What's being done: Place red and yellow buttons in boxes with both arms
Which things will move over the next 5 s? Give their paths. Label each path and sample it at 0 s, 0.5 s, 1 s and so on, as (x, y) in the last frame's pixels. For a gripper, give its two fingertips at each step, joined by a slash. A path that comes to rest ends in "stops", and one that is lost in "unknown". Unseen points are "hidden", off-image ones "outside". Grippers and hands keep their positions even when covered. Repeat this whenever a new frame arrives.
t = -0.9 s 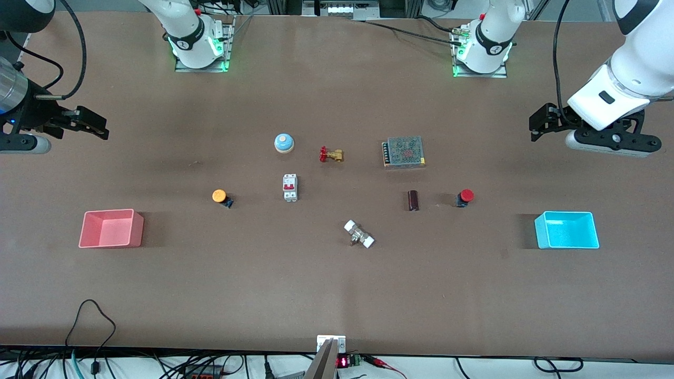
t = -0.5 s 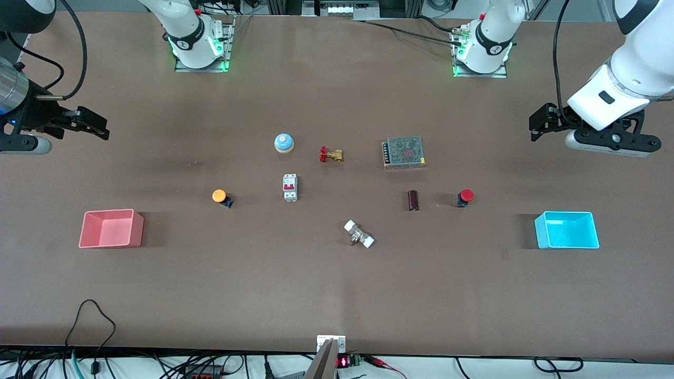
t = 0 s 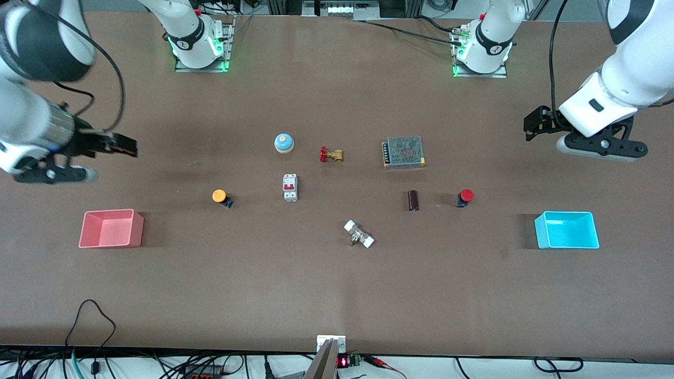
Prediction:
yellow push button: (222, 198) (222, 198) (222, 198) (222, 198) (222, 198) (222, 198) (222, 198) (222, 198) (222, 198) (218, 199) (203, 203)
robot's left gripper: (528, 138)/(570, 143) (512, 159)/(550, 165) (464, 191)/(496, 195) (454, 195)/(482, 198) (447, 201)/(473, 204) (452, 202)/(466, 204) (467, 205)/(479, 206) (515, 211)/(528, 212) (560, 223)/(573, 223) (564, 233)/(575, 233) (557, 232)/(568, 232)
robot's right gripper: (96, 154)/(134, 153) (148, 183)/(181, 190) (177, 189)/(205, 198) (198, 192)/(224, 200) (203, 195)/(230, 202) (206, 195)/(231, 202) (210, 194)/(236, 201) (212, 194)/(238, 200) (210, 195)/(235, 201) (217, 197)/(230, 201) (207, 203)/(218, 204)

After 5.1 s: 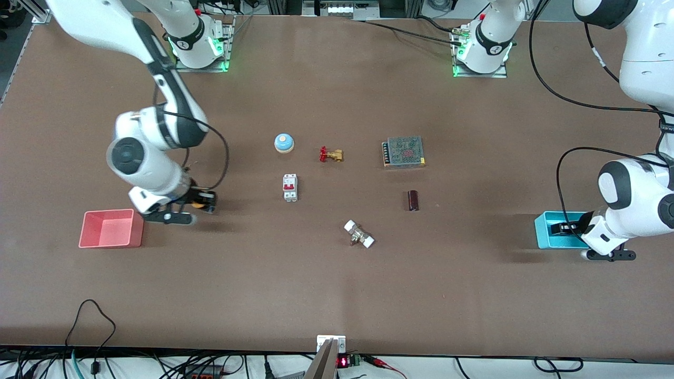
yellow push button: (201, 203) (147, 214) (94, 225) (98, 226) (103, 226) (107, 226) stops
robot's left gripper: (557, 232)/(568, 232) (557, 232)/(568, 232) (557, 232)/(568, 232) (555, 232)/(565, 232) (550, 231)/(572, 232) (554, 232)/(580, 233) (562, 224)/(590, 226) (559, 207)/(591, 210) (543, 181)/(582, 186) (538, 161)/(580, 169) (550, 160)/(594, 166)
robot's right gripper: (198, 204)/(209, 205) (109, 208)/(122, 206) (89, 226)/(102, 223) (95, 229)/(107, 227) (101, 228)/(112, 226) (104, 227)/(115, 225) (100, 228)/(120, 224) (90, 230)/(121, 223) (67, 202)/(105, 195) (51, 139)/(93, 135) (57, 137)/(98, 133)

